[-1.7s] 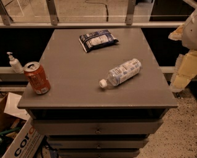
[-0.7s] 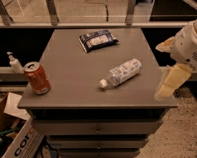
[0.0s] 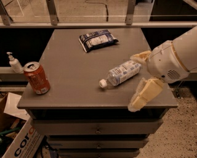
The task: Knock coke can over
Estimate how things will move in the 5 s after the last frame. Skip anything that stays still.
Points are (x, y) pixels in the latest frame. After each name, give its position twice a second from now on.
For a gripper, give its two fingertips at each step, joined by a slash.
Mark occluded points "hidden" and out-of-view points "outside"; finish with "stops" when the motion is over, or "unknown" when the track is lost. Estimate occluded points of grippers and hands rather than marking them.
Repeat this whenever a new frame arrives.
robot gripper: (131, 109)/(131, 58) (130, 109)/(131, 58) (129, 109)/(130, 57) (112, 104)/(117, 55) (93, 97)/(100, 52) (74, 101)/(82, 58) (63, 104)/(73, 59) (53, 103)/(67, 58) (39, 99)/(57, 56) (30, 99)/(52, 59) (29, 95)/(49, 61)

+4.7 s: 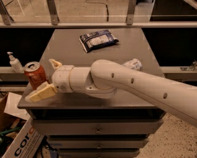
red coke can: (37, 78) (40, 77) (42, 76) (47, 72) (55, 66) (64, 59) (72, 56) (77, 56) (79, 57) (82, 61) (87, 66)
robot gripper: (27, 99)/(50, 60) (31, 92)/(48, 62) (34, 86)/(47, 64) (39, 79)/(48, 64) (48, 73)/(55, 58) (58, 67)/(62, 53) (68, 65)/(70, 52) (73, 65)/(75, 52) (76, 67)/(78, 54) (80, 71)/(81, 58) (86, 77)/(87, 63)

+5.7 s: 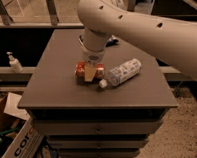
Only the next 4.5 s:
red coke can: (90, 70) (90, 72) (90, 72) (89, 74) stops
robot gripper: (88, 81)/(90, 67) (88, 82)/(90, 68) (88, 84)/(90, 68) (89, 90)/(90, 60) (88, 85)/(90, 54) (91, 76)/(94, 38) (95, 67)/(102, 27) (101, 66)/(111, 25) (100, 66)/(111, 24) (108, 61)/(122, 20)

